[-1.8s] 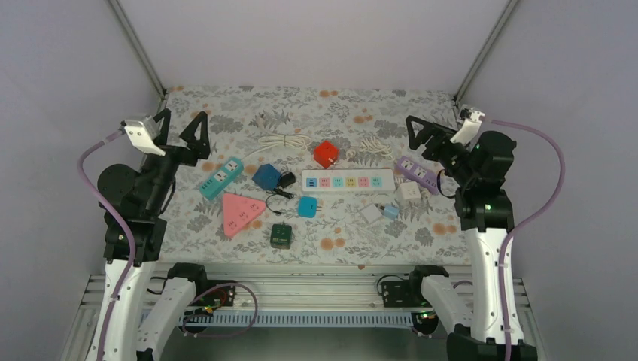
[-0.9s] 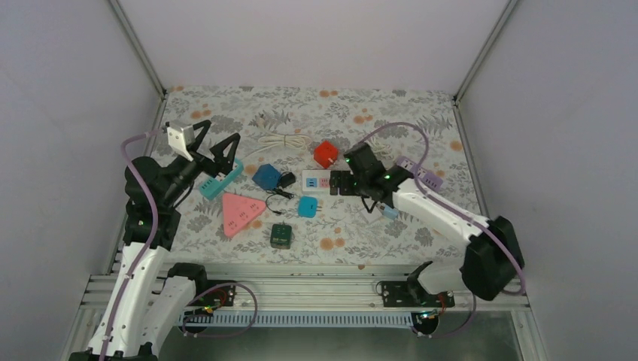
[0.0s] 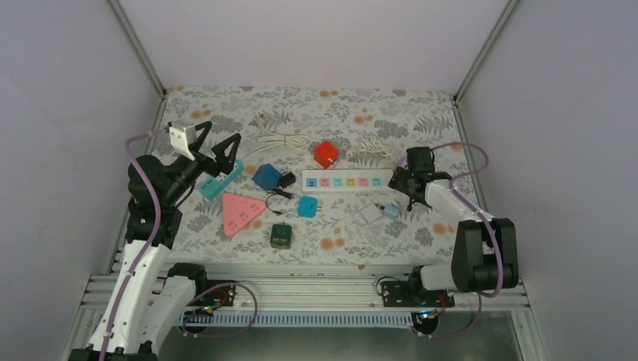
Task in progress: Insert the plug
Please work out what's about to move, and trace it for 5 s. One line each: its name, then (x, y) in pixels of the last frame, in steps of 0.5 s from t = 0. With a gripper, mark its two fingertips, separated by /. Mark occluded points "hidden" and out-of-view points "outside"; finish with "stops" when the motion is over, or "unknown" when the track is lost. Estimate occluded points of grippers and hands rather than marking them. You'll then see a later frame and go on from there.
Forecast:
white cube plug adapter: hidden hidden (378, 156) (342, 145) (318, 135) (319, 137) (315, 137) (312, 141) (312, 148) (312, 150) (321, 156)
robot's left gripper: (210, 123)/(239, 135) (216, 125)/(243, 137) (247, 132)/(266, 141) (289, 144)/(294, 147) (312, 139)/(311, 140) (314, 138)/(315, 138) (309, 134)/(316, 146) (306, 132)/(311, 151) (308, 141)/(310, 159) (308, 144)/(309, 163) (294, 128)/(305, 154)
robot's right gripper: (397, 181)/(424, 195) (400, 187)/(418, 195) (389, 162)/(405, 171) (334, 144)/(339, 148) (322, 132)/(321, 137) (318, 134)/(317, 140) (325, 121)/(341, 113) (319, 154)/(324, 124) (315, 164)/(318, 136) (309, 167)/(310, 148) (317, 170)/(322, 155)

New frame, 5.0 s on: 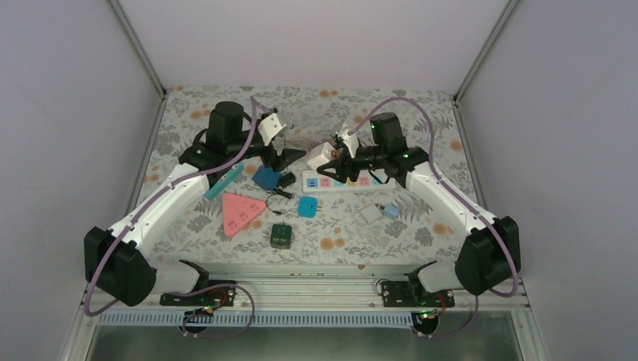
robot's left gripper: (293, 127)/(305, 153) (223, 111)/(257, 119) (214, 117)/(249, 122) (215, 123)/(250, 129) (213, 124)/(248, 129) (208, 124)/(245, 128) (208, 123)/(244, 127) (209, 124)/(245, 127) (205, 123)/(241, 124) (218, 128)/(252, 128) (243, 171)/(269, 167)
robot's right gripper: (318, 169)/(324, 155) (325, 164)/(341, 161) (314, 179)/(333, 179) (319, 182)/(337, 183) (318, 181)/(337, 181) (318, 182)/(336, 182) (318, 182)/(336, 181) (319, 185)/(337, 184) (316, 182)/(340, 181) (314, 159)/(344, 158) (317, 177)/(345, 174)

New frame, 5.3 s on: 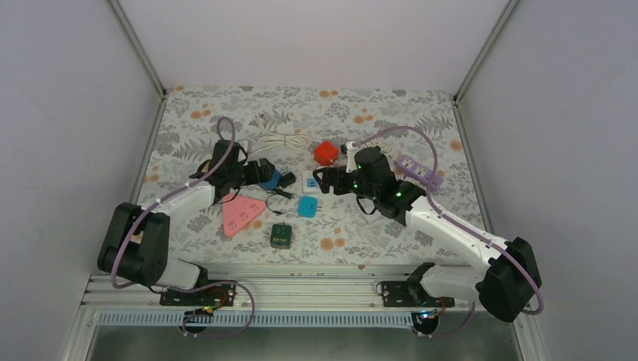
dark blue cube plug adapter: (268, 178) (269, 178) (270, 178) (270, 177) (269, 176) (281, 148) (300, 125) (305, 115) (303, 108) (307, 113) (308, 125)
robot's left gripper: (251, 171)/(274, 167) (258, 175)/(276, 170) (257, 178)/(278, 175) (257, 175)/(280, 176) (259, 176)/(277, 179) (269, 149)/(286, 153) (294, 116)/(307, 131) (295, 108)/(308, 128) (293, 103)/(308, 123) (286, 107)/(308, 129) (276, 105)/(291, 125)
robot's right gripper: (314, 173)/(339, 170) (307, 168)/(332, 164) (307, 167)/(332, 163) (307, 168)/(332, 164) (307, 169)/(331, 166) (312, 158)/(334, 158) (323, 116)/(332, 127) (313, 104)/(312, 128) (309, 103)/(304, 122) (310, 109)/(309, 120) (309, 136)/(311, 129)

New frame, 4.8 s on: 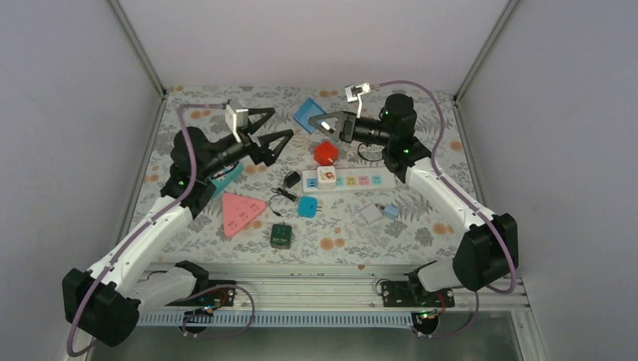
dark blue cube plug adapter: (310, 116) (304, 137) (298, 137) (297, 140) (265, 148) hidden hidden hidden hidden hidden hidden
robot's left gripper: (274, 110)/(292, 132) (288, 125)/(296, 143) (293, 134)/(296, 147) (294, 138)/(296, 147) (245, 140)/(262, 137) (209, 162)/(228, 155) (208, 170)/(224, 159) stops
robot's right gripper: (310, 121)/(315, 121) (307, 147)/(306, 135) (302, 149)/(300, 134) (302, 153)/(300, 140) (310, 136)/(327, 130) (327, 137)/(351, 141) (330, 139)/(355, 144) stops

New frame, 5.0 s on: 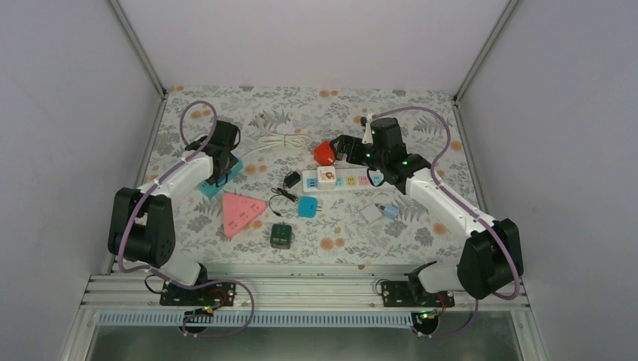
teal power strip: (220, 177) (221, 175) (220, 172) (221, 166) (221, 164) stops
robot's left gripper: (210, 173)/(224, 161) (211, 173)/(225, 160) (211, 168)/(226, 158) (210, 165)/(226, 156) (207, 158)/(227, 150) (205, 156)/(234, 144) (206, 125)/(235, 117) (209, 131)/(238, 124) (217, 133)/(244, 127) (218, 134)/(245, 129) (225, 136)/(251, 132)
robot's right gripper: (331, 143)/(356, 149) (331, 143)/(356, 149) (331, 145)/(356, 151) (334, 145)/(359, 152) (338, 146)/(364, 153) (338, 146)/(365, 153) (300, 181)/(329, 177) (265, 225)/(294, 210) (268, 235)/(297, 220) (282, 241)/(302, 230) (286, 232)/(303, 221)

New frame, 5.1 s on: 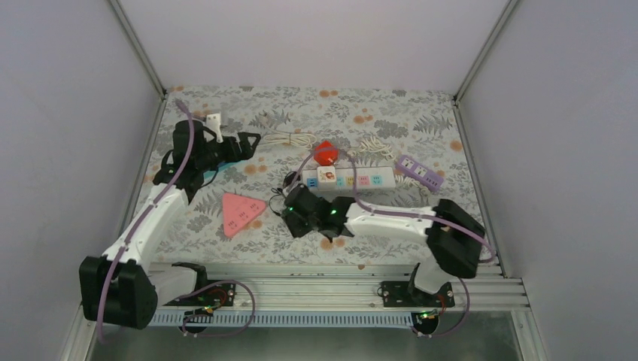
dark green cube plug adapter: hidden hidden (285, 167) (286, 162) (286, 155) (287, 147) (286, 144) (283, 146) hidden hidden hidden
robot's left gripper: (236, 139)/(259, 136) (265, 150)/(277, 151) (281, 170)/(289, 168) (283, 168)/(290, 166) (287, 162)/(289, 157) (287, 152)/(286, 147) (286, 151)/(286, 144) (264, 130)/(272, 124) (199, 119)/(231, 116) (164, 132)/(201, 123) (162, 130)/(200, 122)
robot's right gripper: (287, 221)/(304, 211) (285, 178)/(301, 165) (278, 177)/(292, 161) (278, 177)/(298, 155) (281, 173)/(303, 145) (271, 161)/(290, 134) (275, 157)/(292, 132) (275, 156)/(288, 136) (272, 169)/(286, 157) (249, 205)/(263, 194) (248, 211)/(262, 201)

